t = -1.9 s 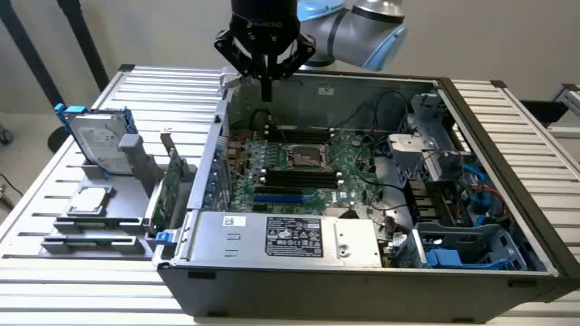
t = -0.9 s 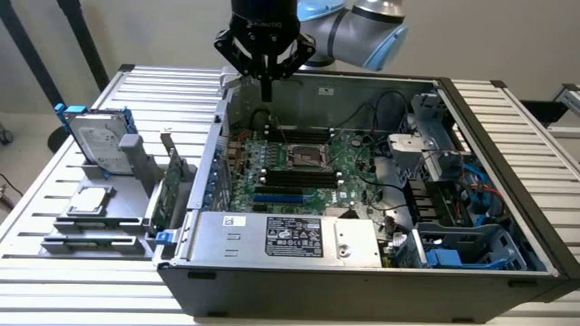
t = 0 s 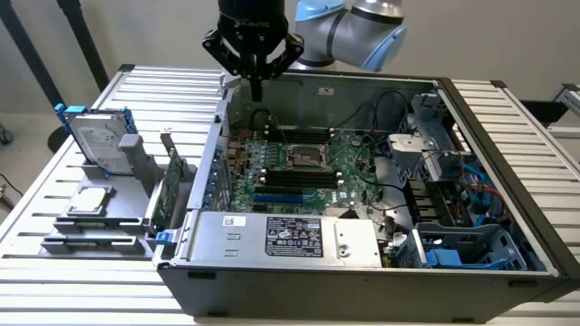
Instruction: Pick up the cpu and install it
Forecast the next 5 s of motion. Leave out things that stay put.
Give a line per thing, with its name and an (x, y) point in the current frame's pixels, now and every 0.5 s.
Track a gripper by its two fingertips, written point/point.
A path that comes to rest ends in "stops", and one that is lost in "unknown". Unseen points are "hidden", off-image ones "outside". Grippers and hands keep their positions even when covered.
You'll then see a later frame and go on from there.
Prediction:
gripper: (260, 99)/(260, 99) (245, 99)/(244, 99) (229, 99)/(229, 99) (214, 99)/(213, 99) (198, 100)/(198, 100) (183, 100)/(183, 100) (168, 101)/(167, 101) (153, 103)/(152, 103) (138, 105)/(138, 105) (124, 108)/(124, 108) (110, 112)/(110, 112)

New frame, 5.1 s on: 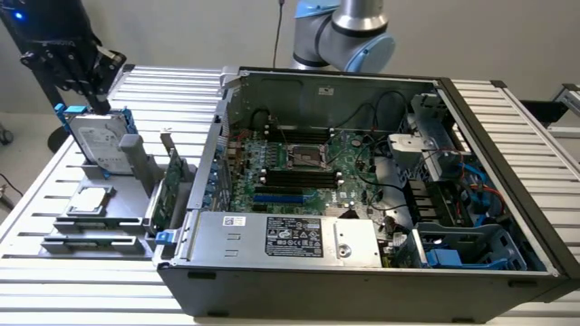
gripper: (108, 112)/(107, 112) (94, 116)/(94, 116) (81, 119)/(80, 119) (67, 121)/(67, 121) (64, 121)/(63, 121) (64, 121)/(63, 121) (64, 121)/(63, 121) (64, 121)/(63, 121) (69, 122)/(57, 121) (76, 125)/(49, 123) (78, 133)/(44, 131)

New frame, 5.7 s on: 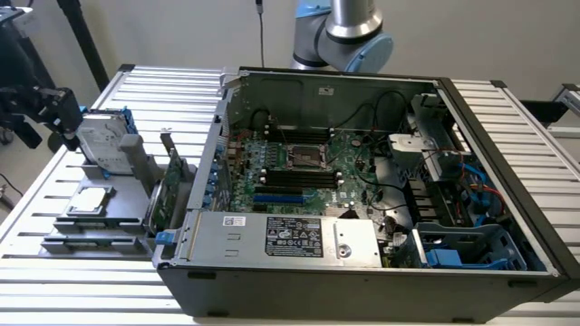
gripper: (76, 148)/(40, 145) (78, 153)/(43, 151) (82, 157)/(46, 155) (85, 161)/(50, 160) (88, 164)/(53, 164) (91, 168)/(56, 168) (93, 172)/(59, 172) (96, 176)/(62, 175) (98, 179)/(65, 179) (100, 183)/(67, 182) (102, 186)/(70, 186)

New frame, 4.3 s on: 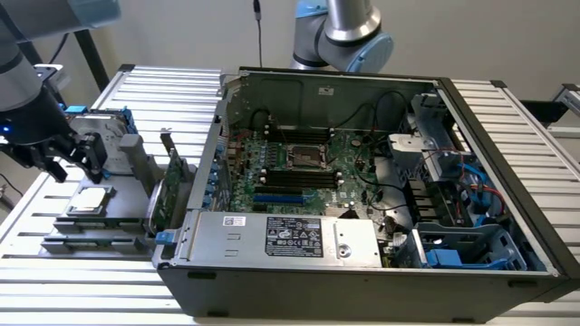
gripper: (99, 181)/(66, 181) (101, 185)/(69, 184) (103, 188)/(71, 188) (105, 191)/(73, 191) (107, 195)/(75, 195) (106, 197)/(75, 196) stops

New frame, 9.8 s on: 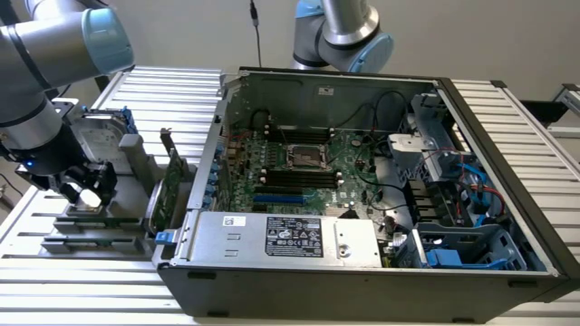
silver square CPU: (90, 199) (91, 199) (91, 199) (89, 197) (87, 194) (81, 186) (74, 178) (69, 171) (61, 160) (55, 150) (51, 139)
gripper: (108, 203)/(78, 202) (106, 204)/(81, 203) (106, 204)/(81, 203) (105, 203)/(80, 202) (103, 200)/(78, 199) (99, 193)/(72, 192) (93, 184)/(66, 183) (88, 176)/(60, 175) (82, 166)/(53, 165) (76, 156)/(46, 155) (74, 145)/(43, 144)

